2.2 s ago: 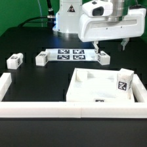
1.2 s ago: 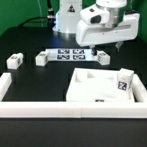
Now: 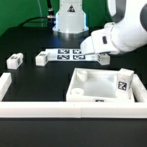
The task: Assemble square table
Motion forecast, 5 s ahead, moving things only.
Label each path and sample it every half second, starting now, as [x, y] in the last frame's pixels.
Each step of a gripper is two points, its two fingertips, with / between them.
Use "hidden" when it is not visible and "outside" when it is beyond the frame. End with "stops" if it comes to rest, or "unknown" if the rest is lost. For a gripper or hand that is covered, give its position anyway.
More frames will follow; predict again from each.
white table leg: [103, 57] [103, 57] [103, 57] [103, 57] [102, 57] [100, 50] [100, 44] [100, 42] [100, 41] [99, 41] [97, 41]
gripper: [96, 52]/[112, 50] [96, 57]/[113, 54] [95, 59]/[111, 57] [97, 59]/[110, 58] [100, 59]/[107, 58] [99, 52]/[106, 51] [97, 43]/[105, 42] [96, 41]/[104, 39] [96, 41]/[105, 40] [93, 39]/[103, 38] [92, 37]/[102, 36]

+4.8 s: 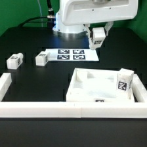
white table leg: [97, 38] [96, 45] [94, 51] [89, 57] [87, 59] [82, 61] [79, 63] [76, 66] [76, 69] [79, 73] [79, 78]
gripper: [92, 37]/[102, 36] [90, 40]/[100, 38] [91, 47]/[101, 45] [83, 53]/[95, 51] [80, 55]/[92, 53] [75, 57]/[87, 55] [64, 60]/[76, 59] [68, 61]/[80, 61] [68, 62]/[80, 62] [71, 68]/[84, 67] [72, 73]/[84, 72]

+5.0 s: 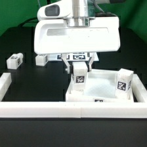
white table leg: [79, 78] [75, 79] [72, 79] [69, 79] stops
white square tabletop: [99, 87] [95, 88] [93, 88] [91, 88] stops
white table leg: [124, 84] [119, 84] [117, 84] [115, 84] stops
gripper: [72, 73]/[84, 72] [68, 74]/[80, 74] [65, 73]/[77, 73] [63, 74]/[75, 74] [55, 74]/[82, 74] [55, 69]/[82, 68] [61, 68]/[88, 65] [56, 70]/[83, 66] [54, 70]/[81, 67] [54, 70]/[82, 68] [58, 71]/[77, 69]

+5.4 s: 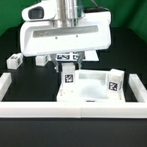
white table leg: [69, 78] [73, 78] [77, 78] [81, 79] [81, 79] [81, 79] [81, 79] [83, 79] stops
white square tabletop: [91, 88] [94, 87] [96, 86] [99, 85] [99, 85] [99, 85] [99, 85] [99, 85] [100, 85] stops
white table leg: [116, 84] [119, 82] [122, 80] [125, 78] [125, 78] [125, 78] [125, 78] [126, 78] [127, 77] stops
gripper: [62, 71]/[74, 70] [64, 70]/[76, 70] [70, 70]/[79, 72] [74, 70]/[81, 72] [70, 70]/[93, 73] [71, 73]/[97, 72] [70, 74]/[96, 71] [75, 74]/[90, 71] [76, 74]/[88, 72] [79, 73]/[90, 74] [80, 73]/[88, 75]

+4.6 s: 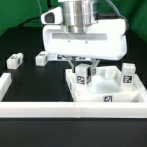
gripper: [79, 73]/[89, 74] [80, 72]/[88, 75] [78, 71]/[95, 76] [74, 72]/[100, 72] [69, 75]/[95, 71] [70, 76]/[94, 71] [77, 74]/[88, 72] [78, 73]/[90, 73] [79, 73]/[89, 75] [76, 72]/[93, 75] [72, 75]/[98, 74]

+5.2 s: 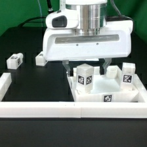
gripper: [73, 75]/[100, 74] [74, 77]/[97, 72] [74, 77]/[94, 70] [79, 76]/[88, 73] [77, 75]/[89, 74] [78, 74]/[89, 75] [79, 73]/[88, 76] [73, 73]/[94, 76] [72, 75]/[98, 73] [74, 77]/[98, 72] [74, 78]/[93, 71]

